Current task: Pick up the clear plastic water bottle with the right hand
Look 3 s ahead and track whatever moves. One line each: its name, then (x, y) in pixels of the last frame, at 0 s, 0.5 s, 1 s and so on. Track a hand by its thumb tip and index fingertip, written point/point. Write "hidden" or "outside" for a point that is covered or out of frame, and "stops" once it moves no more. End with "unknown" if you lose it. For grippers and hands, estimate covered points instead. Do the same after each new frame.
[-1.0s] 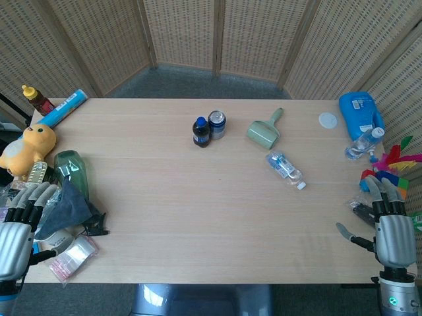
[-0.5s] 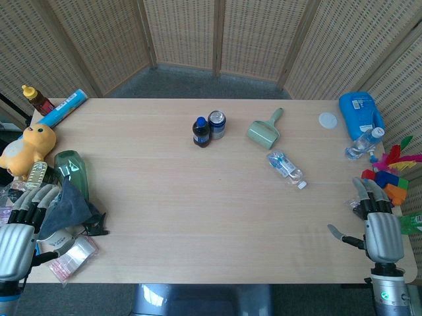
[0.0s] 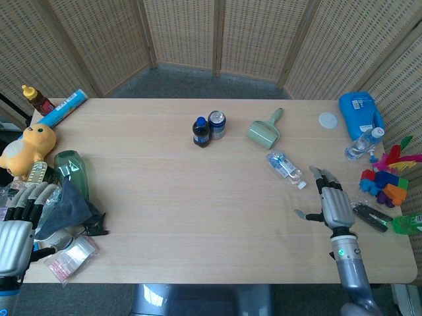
clear plastic water bottle: (286, 169) (286, 169) (286, 169) (284, 169) (280, 164) (286, 149) (297, 124)
right robot hand: (295, 210)/(311, 167) (281, 190)/(297, 155) (279, 188)/(296, 156) (281, 183)/(293, 163) (279, 178)/(290, 161) (282, 165)/(296, 145) (292, 145)/(309, 121)

